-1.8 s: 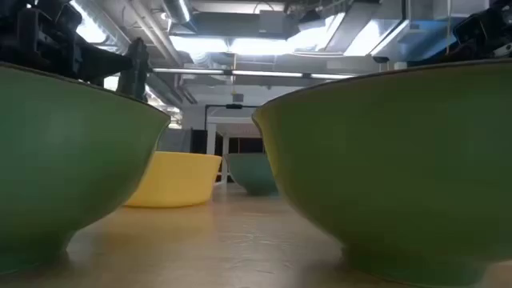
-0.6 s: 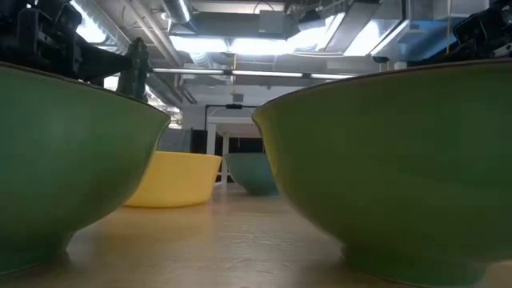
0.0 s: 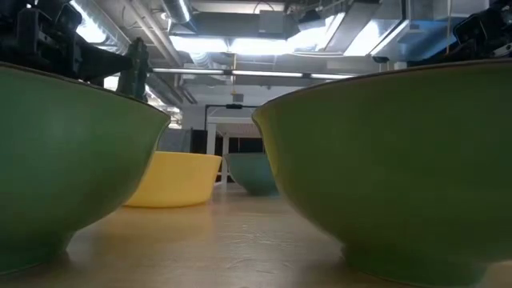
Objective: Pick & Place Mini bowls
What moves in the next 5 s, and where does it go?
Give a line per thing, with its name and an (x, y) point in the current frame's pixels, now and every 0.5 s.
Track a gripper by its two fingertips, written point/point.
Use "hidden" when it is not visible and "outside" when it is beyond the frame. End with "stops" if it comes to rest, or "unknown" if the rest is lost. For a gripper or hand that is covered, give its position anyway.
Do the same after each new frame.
robot's left gripper: (133, 65)/(133, 65) (133, 65)/(133, 65) (133, 65)/(133, 65) (133, 65)/(133, 65) (133, 62)/(133, 61) outside (151, 31)/(151, 31) (206, 44)/(207, 44) (213, 88)/(213, 88) (214, 88)/(214, 88) (221, 66)/(223, 65)
robot's right gripper: (409, 71)/(408, 71) (409, 71)/(408, 71) (409, 71)/(408, 71) (409, 71)/(408, 71) (412, 27)/(411, 28) (396, 46)/(396, 47) (398, 89)/(398, 90) (420, 125)/(425, 126) (433, 167)/(442, 168) (435, 174)/(435, 174) (369, 67)/(370, 67)

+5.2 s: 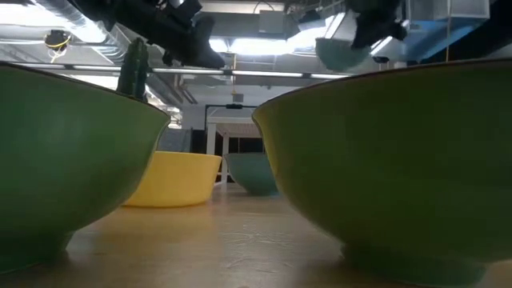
yellow mini bowl: hidden hidden hidden hidden hidden hidden hidden (295, 70) (286, 88) hidden hidden
robot's left gripper: (221, 68)/(224, 66) (216, 84)/(220, 82) (210, 91)/(214, 90) (214, 91)/(217, 89) (217, 87)/(219, 85) (222, 78)/(224, 76) (223, 73)/(224, 72) (222, 74)/(223, 73) (220, 78)/(220, 78) stops
robot's right gripper: (350, 59)/(350, 60) (334, 117)/(335, 117) (330, 114)/(336, 117) (323, 49)/(329, 56) (308, 40)/(305, 50) (374, 154)/(362, 159) (384, 181)/(382, 182) (290, 74)/(290, 74) (289, 86)/(290, 86) (292, 99)/(293, 99) (291, 91)/(294, 92)

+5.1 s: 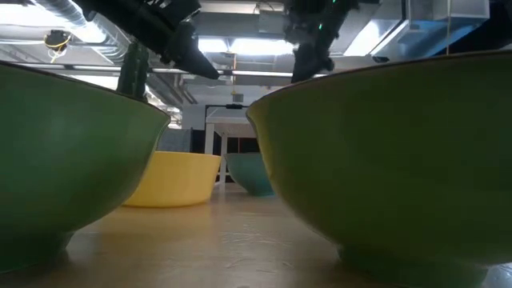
green mini bowl: hidden hidden hidden hidden hidden hidden hidden hidden (147, 56) (216, 79) (232, 100)
robot's left gripper: (216, 78)/(218, 78) (201, 94)/(201, 94) (96, 125)/(95, 123) outside outside outside outside outside (132, 42)/(132, 42) (215, 84)/(215, 84) (226, 103)/(226, 103)
robot's right gripper: (290, 81)/(294, 83) (265, 34)/(267, 42) (286, 81)/(284, 88) (294, 88)/(292, 94) (293, 89)/(291, 95) (293, 89)/(292, 95) (294, 92)/(293, 98) (304, 105)/(302, 110) (305, 100)/(303, 106) (302, 94)/(300, 100) (302, 94)/(300, 100)

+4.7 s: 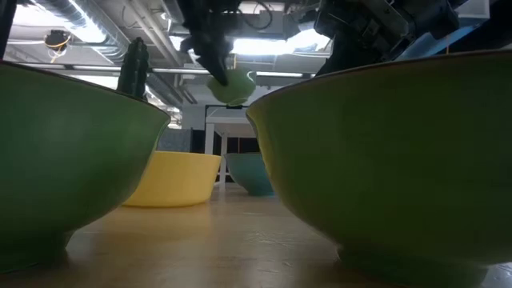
green mini bowl: (232, 86) (232, 110) (239, 106) (243, 106) (245, 107) (246, 108) (243, 109) (241, 111) (238, 112) stops
robot's left gripper: (227, 86)/(227, 86) (228, 114)/(228, 114) (240, 101)/(239, 101) (234, 107)/(233, 108) (235, 103)/(234, 106) (233, 104)/(231, 107) (229, 111)/(227, 116) (233, 107)/(231, 112) (232, 80)/(229, 88) (222, 71)/(225, 78) (232, 84)/(238, 91)
robot's right gripper: (302, 94)/(300, 100) (303, 94)/(301, 100) (308, 104)/(305, 109) (309, 105)/(306, 110) (310, 108)/(307, 112) (313, 116)/(312, 119) (313, 116)/(312, 119) (313, 116)/(311, 119) (333, 116)/(333, 116) (458, 118)/(457, 124) outside

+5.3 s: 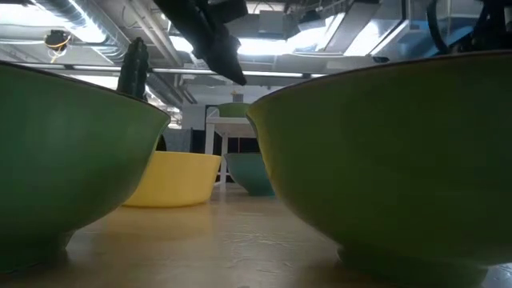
teal mini bowl: (262, 174) (262, 174) (262, 174) (262, 174) (262, 174) (262, 174) (262, 174) (262, 174) (262, 174) (262, 174) (276, 134)
yellow mini bowl: hidden hidden (302, 47) (291, 69) (284, 94) hidden hidden hidden hidden hidden hidden
robot's left gripper: (237, 77)/(244, 84) (239, 76)/(245, 83) (232, 62)/(239, 69) (217, 67)/(224, 73) (218, 67)/(225, 73) (221, 70)/(227, 74) (219, 90)/(220, 91) (235, 104)/(222, 103) (216, 89)/(192, 89) (190, 111)/(176, 112) (192, 98)/(182, 97)
robot's right gripper: outside outside (345, 42)/(345, 42) (300, 73)/(300, 73) (295, 87)/(296, 88) (295, 84)/(301, 87) (306, 55)/(310, 59) (325, 75)/(323, 83) (276, 86)/(269, 93) (275, 174)/(266, 169) (282, 171)/(281, 170)

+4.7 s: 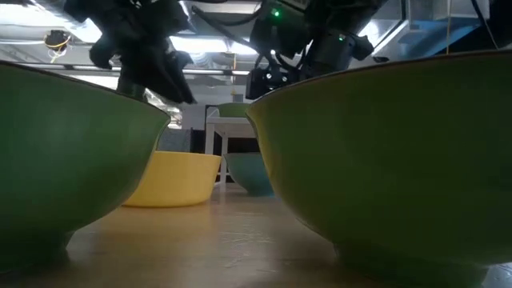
teal mini bowl: (262, 174) (286, 108) (310, 45) hidden hidden hidden hidden hidden hidden hidden hidden
robot's left gripper: (191, 102)/(181, 102) (192, 99)/(183, 98) (192, 98)/(182, 98) (206, 84)/(196, 85) (199, 91)/(188, 92) (199, 92)/(188, 92) (199, 92)/(188, 92) (199, 92)/(189, 92) (199, 92)/(189, 92) (199, 92)/(190, 93) (207, 84)/(200, 85)
robot's right gripper: (274, 183)/(267, 178) (293, 133)/(292, 133) (314, 41)/(313, 41) (318, 73)/(318, 73) (314, 94)/(314, 95) (314, 95)/(314, 95) (314, 95)/(314, 95) (315, 95)/(318, 96) (324, 97)/(325, 97) (323, 105)/(323, 105) (321, 106)/(321, 106)

